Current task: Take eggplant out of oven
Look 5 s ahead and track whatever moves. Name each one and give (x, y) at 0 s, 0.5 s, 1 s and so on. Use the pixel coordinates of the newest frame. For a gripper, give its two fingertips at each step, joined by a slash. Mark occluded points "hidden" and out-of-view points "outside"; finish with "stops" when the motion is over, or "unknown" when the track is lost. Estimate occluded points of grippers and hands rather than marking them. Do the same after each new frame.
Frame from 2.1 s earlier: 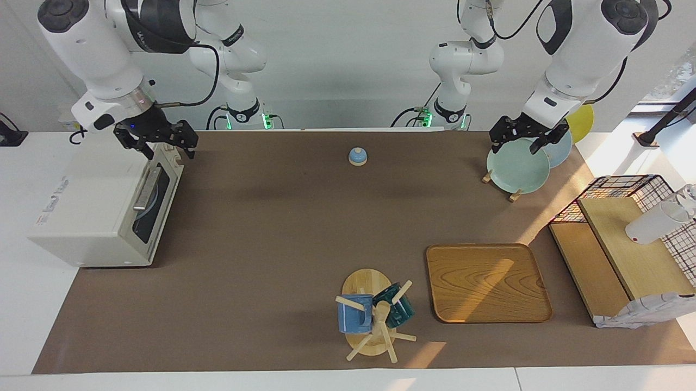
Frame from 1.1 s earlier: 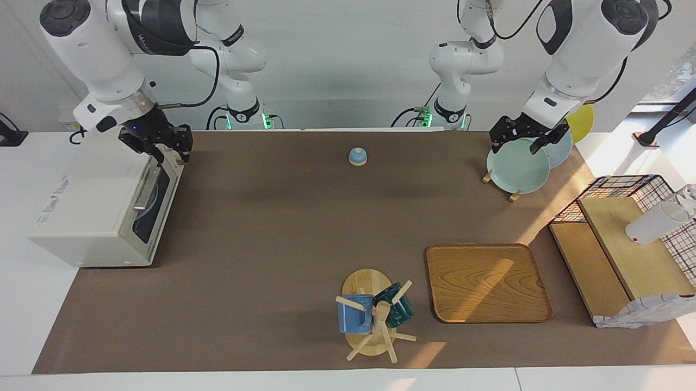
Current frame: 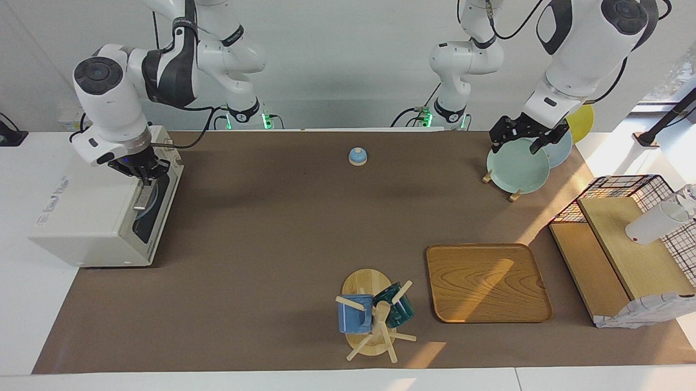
toaster oven door: (157, 203) (160, 205) (175, 214) (182, 217) (189, 219) stops
light blue plate: (151, 200) (151, 200) (151, 200) (151, 200) (152, 200) (154, 200) (155, 200) (157, 202) (182, 208) (256, 203) (334, 209)
dark purple eggplant: hidden hidden (139, 200) (144, 199) (150, 199) (151, 199) (153, 200) (155, 202) (181, 207) (255, 204) (333, 210)
robot's right gripper: (147, 182)/(148, 182) (154, 187)/(154, 187) (198, 211)/(199, 211) (215, 224)/(215, 224) (222, 232)/(223, 232) (215, 216)/(226, 217) (180, 202)/(200, 204) (180, 204)/(193, 204) (212, 202)/(213, 202) (302, 193)/(303, 193) (372, 205)/(373, 205)

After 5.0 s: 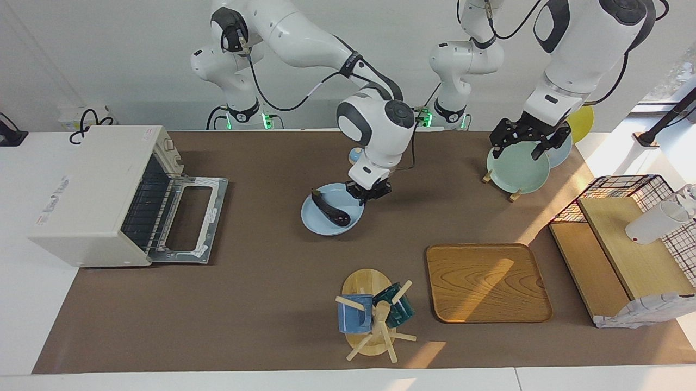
toaster oven door: (189, 219) (189, 219) (189, 219) (189, 219) (189, 219) (189, 219) (183, 217) (167, 209) (157, 203) stops
light blue plate: (332, 209) (361, 210) stops
dark purple eggplant: (331, 210) (355, 211) (360, 210) (360, 210) (360, 210) (360, 210) (361, 211) (373, 213) (415, 227) (474, 251) (480, 266)
robot's left gripper: (499, 157)/(535, 157) (498, 161)/(534, 161) (495, 165)/(531, 166) (444, 186)/(479, 187) (368, 209)/(400, 210) (348, 216)/(376, 216) (346, 218)/(371, 217) (357, 218)/(368, 218) (419, 228)/(431, 228) (473, 256)/(484, 255) (471, 272)/(482, 271)
robot's right gripper: (370, 205)/(371, 205) (388, 208)/(394, 208) (361, 215)/(362, 215) (270, 217)/(270, 217) (231, 223)/(231, 223) (221, 222)/(221, 222) (216, 217)/(216, 217) (172, 192)/(172, 192) (153, 182)/(156, 182) (144, 160)/(170, 161) (146, 165)/(186, 165)

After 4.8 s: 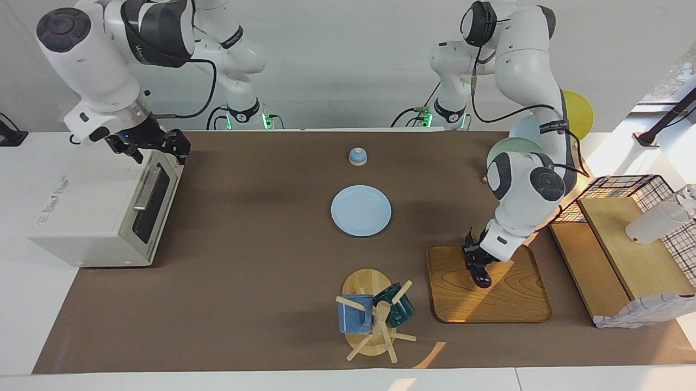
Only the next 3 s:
dark purple eggplant: (477, 263) (482, 270) (486, 275) stops
robot's left gripper: (471, 268)/(482, 267) (475, 276)/(486, 275) (480, 281)/(492, 280) (483, 277)/(514, 273) (503, 212)/(537, 209) (503, 166)/(536, 163) (498, 159)/(531, 156)
robot's right gripper: (141, 160)/(181, 161) (154, 163)/(194, 163) (155, 160)/(195, 160) (151, 158)/(191, 159) (150, 159)/(190, 159) (143, 158)/(183, 159) (152, 159)/(192, 158)

